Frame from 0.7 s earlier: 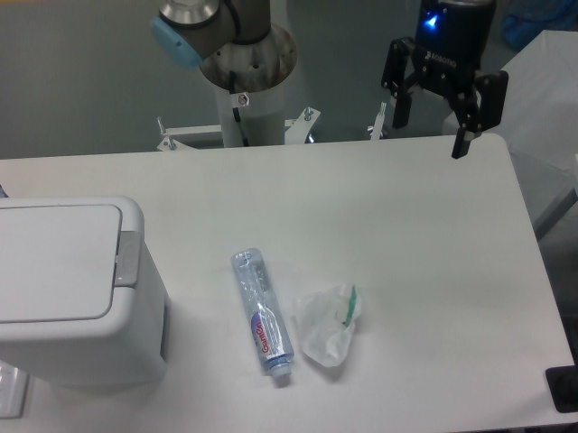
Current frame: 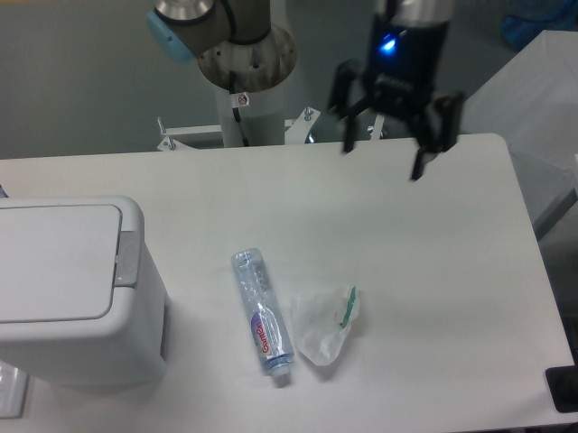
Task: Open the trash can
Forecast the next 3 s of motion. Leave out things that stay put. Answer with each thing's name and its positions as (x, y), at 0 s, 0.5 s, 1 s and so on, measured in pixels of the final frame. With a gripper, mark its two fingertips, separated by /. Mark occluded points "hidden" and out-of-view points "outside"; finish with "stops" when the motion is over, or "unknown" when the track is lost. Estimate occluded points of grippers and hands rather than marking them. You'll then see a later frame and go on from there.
gripper: (417, 170)/(353, 145) (307, 221)/(237, 202) (237, 263)/(162, 252) (214, 276)/(142, 264) (206, 282)/(135, 269) (203, 284)/(132, 271) (202, 284)/(130, 271)

